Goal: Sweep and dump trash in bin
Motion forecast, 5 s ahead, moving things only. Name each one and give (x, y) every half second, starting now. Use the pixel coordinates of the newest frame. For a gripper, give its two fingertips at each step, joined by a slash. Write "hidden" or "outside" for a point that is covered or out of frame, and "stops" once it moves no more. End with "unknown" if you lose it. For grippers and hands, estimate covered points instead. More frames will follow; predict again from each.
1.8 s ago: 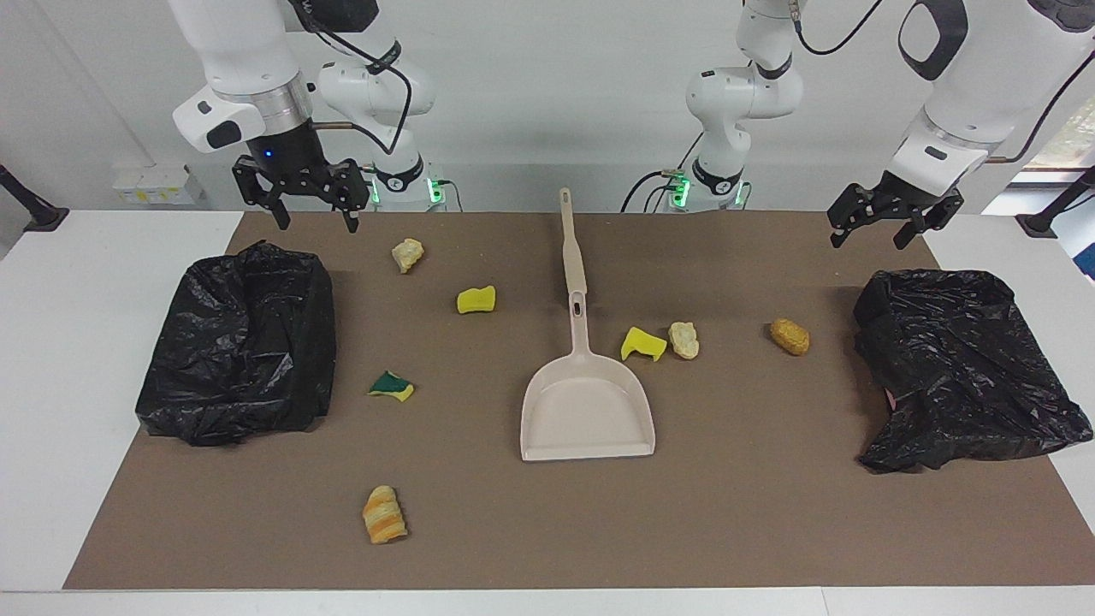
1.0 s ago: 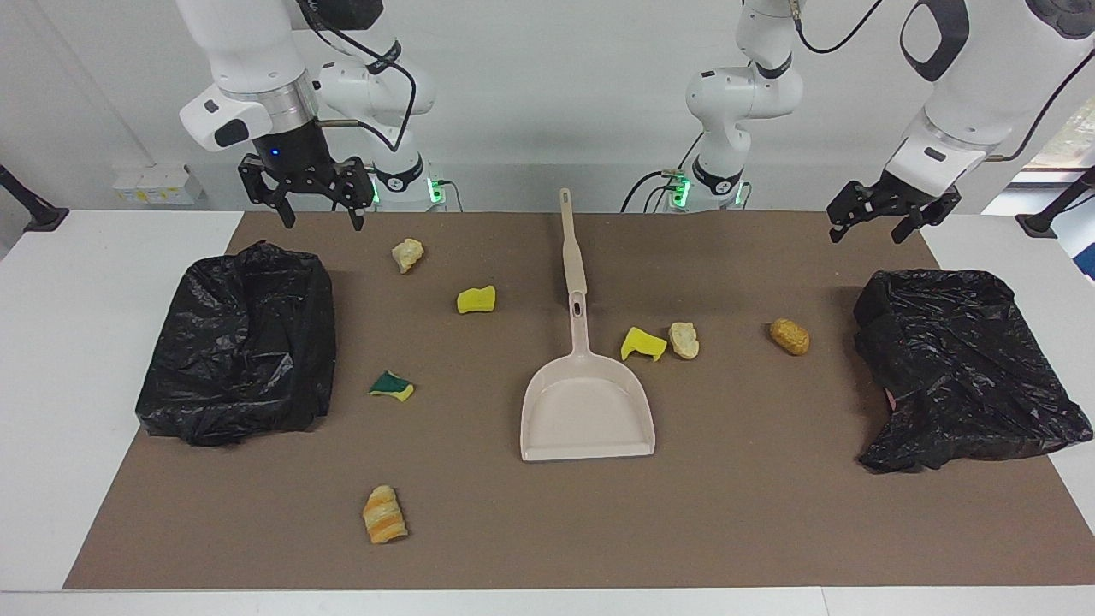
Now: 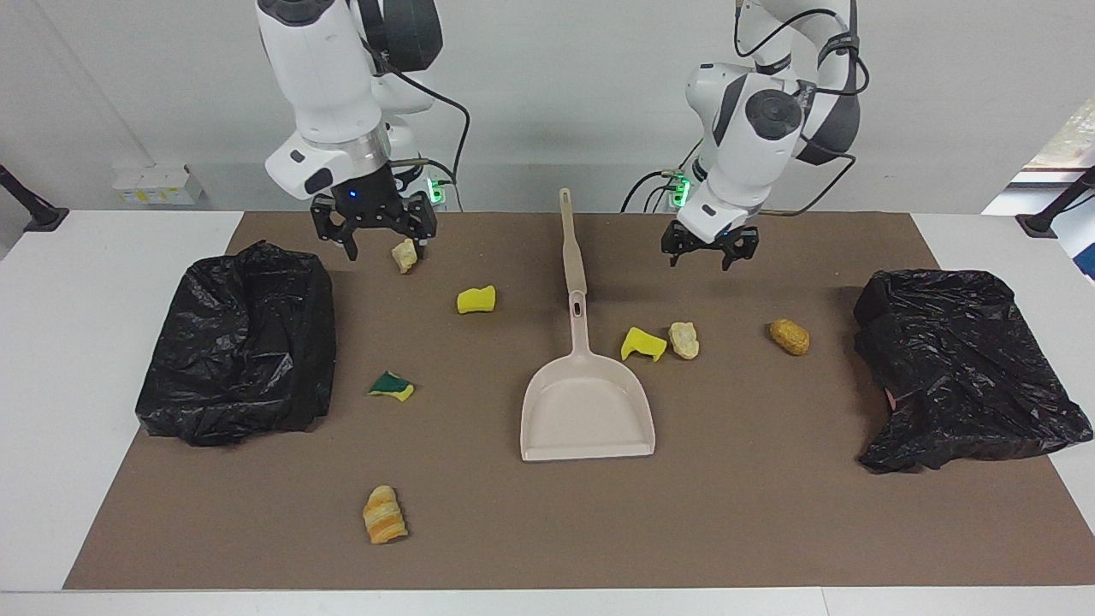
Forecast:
beige dustpan: (587, 400) (587, 400) (587, 400) (587, 400) (587, 400) (587, 400) (587, 400) (569, 403) (564, 386) (563, 368) (564, 359)
beige hand brush: (571, 250) (571, 250) (571, 250) hidden hidden hidden (621, 275) (663, 293) (745, 303) (815, 307) (810, 309)
robot's left gripper: (674, 264)/(722, 267) (590, 247)/(632, 251) (548, 222)/(587, 225) (553, 226)/(584, 227) (564, 229)/(575, 230) (574, 229)/(585, 229) (597, 237)/(608, 237) (642, 253)/(653, 251) (712, 276)/(724, 273) (788, 281)/(798, 275) (787, 280)/(799, 277)
robot's right gripper: (355, 256)/(416, 255) (452, 295)/(508, 293) (513, 320)/(565, 315) (550, 341)/(597, 333) (557, 341)/(599, 334) (563, 339)/(591, 335) (561, 331)/(577, 328) (505, 349)/(518, 339) (496, 351)/(504, 338) (492, 355)/(495, 340) (503, 350)/(504, 335)

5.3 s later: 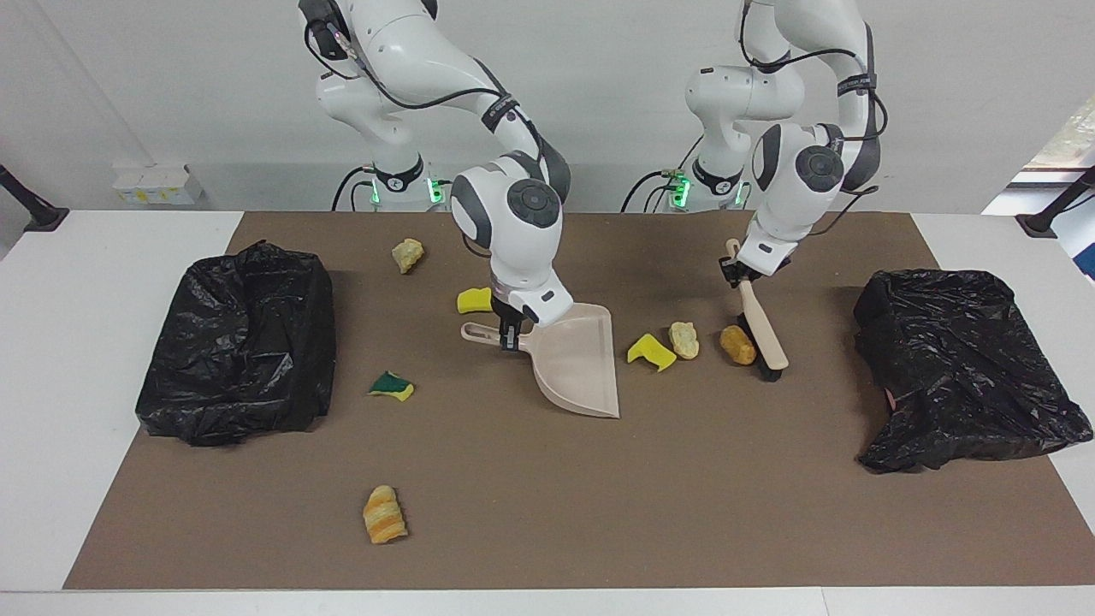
beige dustpan: (566, 354) (566, 354) (566, 354) (556, 361) (533, 368) (427, 361) (307, 348) (199, 299) (170, 294) (176, 294) (171, 283)
beige hand brush: (758, 317) (687, 320) (624, 327) (623, 332) (666, 324) (630, 286) (598, 264) stops
notched yellow sponge piece: (650, 352) (620, 342) (581, 367) (550, 376) (521, 385) (412, 379) (286, 367) (176, 318) (154, 311) (193, 317) (231, 314)
pale bread piece: (684, 339) (659, 335) (598, 337) (562, 347) (537, 352) (434, 344) (316, 331) (205, 284) (181, 280) (219, 288) (263, 288)
golden brown bread roll: (737, 344) (673, 359) (612, 366) (581, 374) (557, 381) (451, 373) (329, 360) (219, 309) (202, 306) (247, 314) (281, 317)
robot's left gripper: (735, 286)/(746, 284) (667, 289)/(678, 288) (606, 292)/(617, 293) (596, 295)/(608, 295) (640, 286)/(652, 283) (605, 247)/(616, 246) (579, 238)/(590, 236) (574, 245)/(606, 240) (632, 279)/(674, 274) (719, 289)/(766, 288) (778, 269)/(830, 272)
robot's right gripper: (504, 351)/(505, 336) (504, 353)/(505, 338) (504, 352)/(504, 338) (494, 355)/(495, 340) (464, 358)/(466, 344) (348, 354)/(353, 338) (211, 339)/(220, 323) (100, 290)/(109, 276) (69, 286)/(75, 270) (92, 292)/(92, 276) (89, 280)/(85, 263)

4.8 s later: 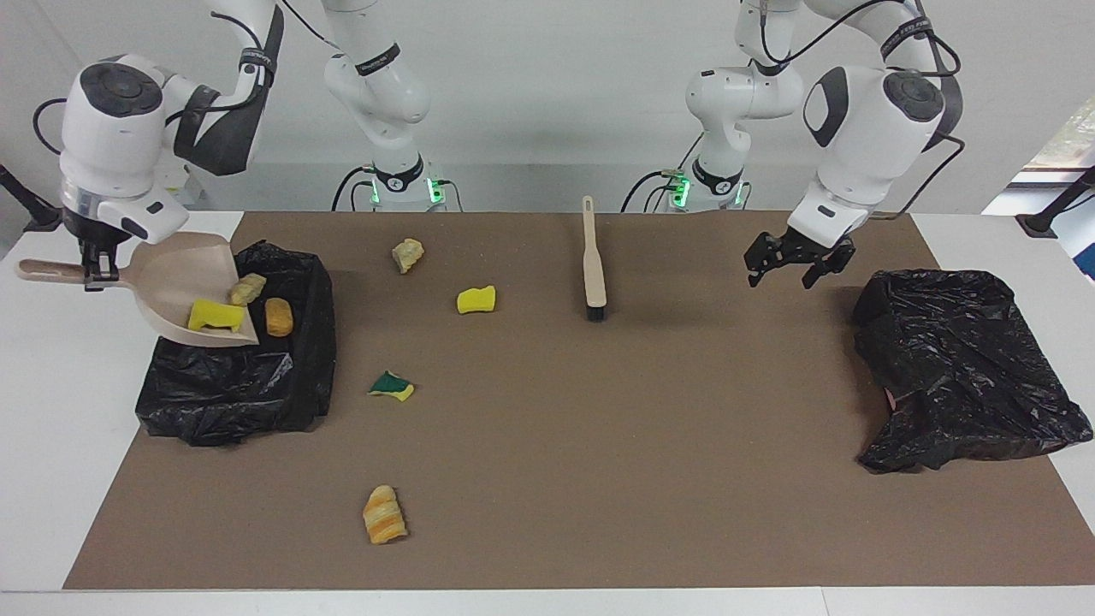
beige dustpan: (176, 289) (166, 277) (169, 253) (211, 255) (309, 293) (400, 369) (502, 438) (570, 439) (605, 437) stops
notched yellow sponge piece: (216, 317) (247, 311) (257, 304) hidden (252, 298) stops
pale bread piece: (246, 289) (280, 288) (286, 287) (286, 287) hidden (286, 287) stops
robot's left gripper: (754, 283)/(804, 285) (797, 252)/(853, 255) (806, 251)/(862, 253) stops
robot's right gripper: (91, 287)/(88, 271) (81, 271)/(75, 254) (82, 236)/(78, 217) (114, 216)/(117, 199) (227, 243)/(240, 232) (355, 291)/(374, 285) (478, 350)/(497, 349) (565, 372)/(583, 372) (589, 365)/(606, 365) (584, 360)/(624, 359) (572, 321)/(624, 320)

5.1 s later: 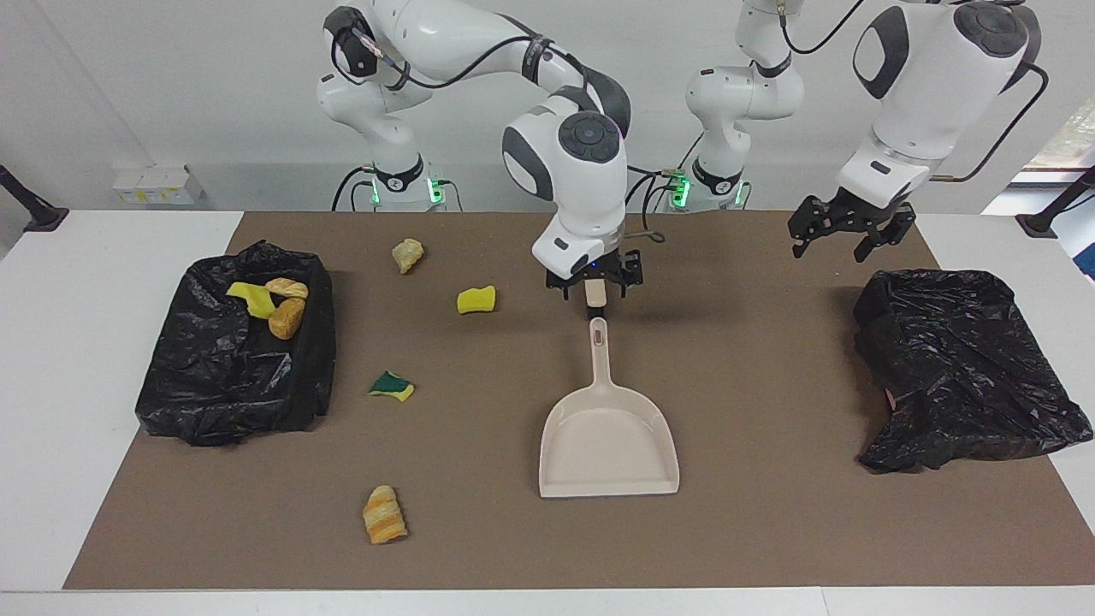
beige dustpan: (607, 435) (607, 435) (607, 435) (607, 435) (607, 435) (604, 435) (630, 429) (663, 401) (668, 362) (643, 335) (601, 311)
beige hand brush: (592, 265) (592, 265) (592, 265) (592, 265) (592, 265) (587, 262) (548, 248) (460, 234) (396, 231) (393, 232) (423, 260)
robot's left gripper: (799, 254)/(856, 257) (736, 272)/(795, 277) (655, 319)/(710, 329) (603, 356)/(654, 365) (580, 358)/(627, 365) (597, 361)/(614, 363) (635, 353)/(652, 357) (701, 330)/(717, 339) (736, 316)/(745, 330) (704, 300)/(708, 313) (660, 289)/(662, 301)
robot's right gripper: (568, 298)/(620, 296) (563, 231)/(608, 231) (562, 218)/(602, 216) (567, 222)/(606, 220) (580, 217)/(605, 216) (586, 218)/(597, 217) (559, 196)/(571, 197) (482, 182)/(493, 187) (435, 180)/(444, 188) (430, 181)/(439, 187) (448, 208)/(458, 213)

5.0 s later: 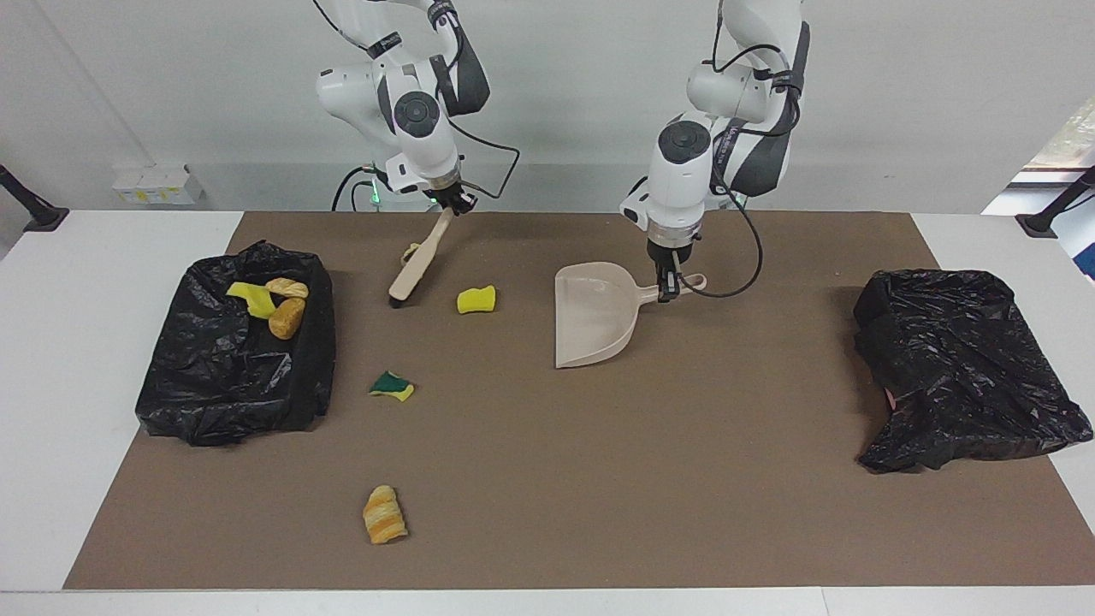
beige dustpan: (602, 311) (580, 305) (570, 305) (570, 305) (570, 305) (570, 306) (563, 297) stops
beige hand brush: (421, 258) (468, 294) (539, 311) (527, 303) (476, 290) (438, 297) (483, 303) (512, 309) (480, 324) (454, 311) (481, 276)
small yellow sponge piece: (476, 299) (491, 305) (568, 321) (572, 320) (570, 322) (570, 323) (565, 314) stops
small crusty bread piece: (414, 258) (456, 287) (487, 296) (488, 296) (488, 296) (488, 296) (502, 293) stops
robot's left gripper: (662, 289)/(664, 302) (638, 284)/(640, 296) (629, 281)/(631, 293) (628, 282)/(631, 294) (628, 282)/(630, 294) (626, 281)/(629, 293) (620, 272)/(623, 283) stops
robot's right gripper: (447, 207)/(456, 212) (492, 242)/(502, 245) (545, 256)/(557, 257) (541, 242)/(553, 243) (487, 229)/(499, 231) (443, 240)/(454, 241) (486, 249)/(497, 249) (514, 252)/(526, 252) (478, 265)/(491, 264) (442, 252)/(454, 252) (462, 218)/(473, 216)

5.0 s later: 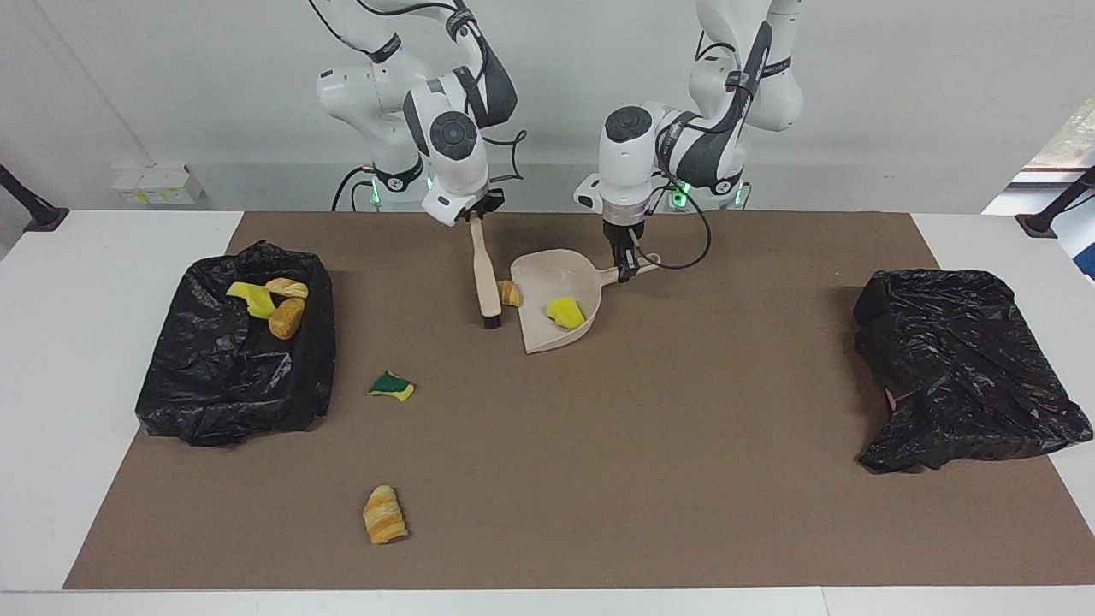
beige dustpan: (563, 296) (563, 296) (571, 314) (574, 330) stops
beige hand brush: (484, 272) (508, 281) (461, 322) (415, 390) (379, 465) (362, 516) (355, 529) (366, 518) (402, 463) (458, 406) (523, 352)
small yellow sponge piece: (565, 311) (565, 311) (579, 331) (585, 345) stops
small crusty bread piece: (505, 293) (544, 291) (553, 309) (555, 325) (554, 327) (554, 327) (556, 327) (556, 327) (557, 328) (560, 327) (566, 324)
striped bread piece: (383, 515) (383, 515) (383, 515) (383, 515) (383, 515) (383, 515) (383, 515) (386, 512) (418, 466) (473, 411) (538, 358)
robot's left gripper: (618, 271)/(622, 282) (618, 271)/(622, 282) (631, 284)/(637, 295) stops
robot's right gripper: (467, 218)/(478, 217) (497, 226)/(508, 224) (448, 260)/(461, 258) (381, 321)/(396, 317) (315, 407)/(331, 401) (297, 462)/(312, 454) (290, 466)/(305, 458) (311, 451)/(326, 444) (369, 388)/(384, 383) (427, 335)/(440, 332) (493, 287)/(504, 283)

